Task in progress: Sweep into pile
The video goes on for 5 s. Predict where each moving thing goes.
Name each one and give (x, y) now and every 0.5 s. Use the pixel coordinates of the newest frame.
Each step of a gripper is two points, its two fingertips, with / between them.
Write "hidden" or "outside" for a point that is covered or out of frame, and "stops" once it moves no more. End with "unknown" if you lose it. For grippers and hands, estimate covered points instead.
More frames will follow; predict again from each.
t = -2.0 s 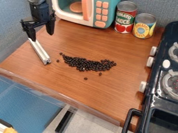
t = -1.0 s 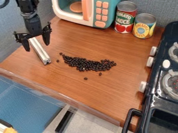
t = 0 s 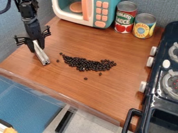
silver metal bar: (39, 51) (33, 39) (29, 32) (28, 36) (33, 46) (38, 51) (39, 52) (41, 54) (45, 56) (50, 57) (57, 58)
black robot gripper: (33, 52)/(43, 49) (28, 41)/(38, 38) (24, 34)/(34, 32) (23, 35)/(34, 35) (29, 43)/(39, 45) (34, 47)/(43, 50) (35, 49)/(44, 52) (36, 51)/(46, 53) (41, 52)/(50, 55) (45, 54)/(55, 56) (53, 54)/(63, 56)

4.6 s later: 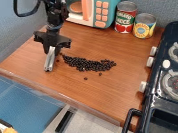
silver metal bar: (51, 57) (59, 58) (66, 59) (72, 59) (78, 60) (83, 60) (90, 61) (95, 61) (95, 56) (86, 46) (69, 39)
black beans: (88, 64) (89, 64) (90, 64) (92, 65) (95, 65) (98, 65) (102, 66) (106, 66) (109, 67) stops
black robot gripper: (46, 54)/(56, 56) (54, 55)/(64, 57) (62, 55)/(71, 57) (67, 56)/(77, 58) (74, 57)/(84, 58) (79, 57)/(89, 59) (85, 57)/(95, 58) (90, 58)/(100, 59) (90, 54)/(100, 55) (81, 45)/(91, 46) (65, 39)/(75, 40)

